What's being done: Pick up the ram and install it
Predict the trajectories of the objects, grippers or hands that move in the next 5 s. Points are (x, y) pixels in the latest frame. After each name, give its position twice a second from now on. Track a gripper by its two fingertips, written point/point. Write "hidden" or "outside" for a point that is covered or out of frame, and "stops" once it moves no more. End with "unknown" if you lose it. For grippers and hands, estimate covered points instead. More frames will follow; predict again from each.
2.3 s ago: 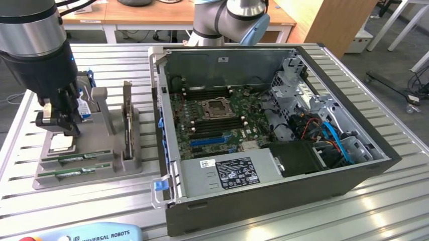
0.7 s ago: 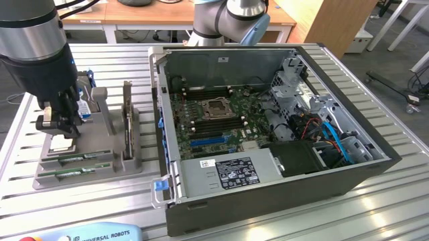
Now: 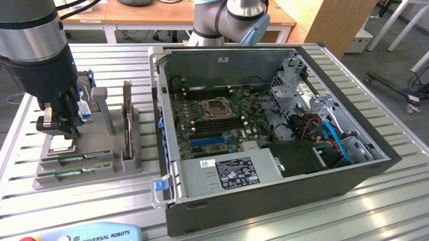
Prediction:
gripper: (76, 126)/(74, 137) (76, 127)/(73, 139) (76, 129)/(73, 140) (76, 129)/(73, 140) (76, 130)/(73, 141) (76, 131)/(74, 142) (77, 131)/(74, 142) (77, 132)/(74, 143) (78, 133)/(75, 145) stops

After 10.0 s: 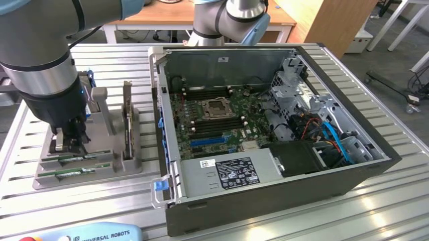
gripper: (83, 143)/(81, 154) (83, 144)/(81, 155) (83, 146)/(81, 157) (82, 148)/(80, 159) (82, 150)/(80, 161) (82, 150)/(80, 161) (83, 151)/(80, 163) (84, 153)/(81, 164) (84, 154)/(82, 165) stops

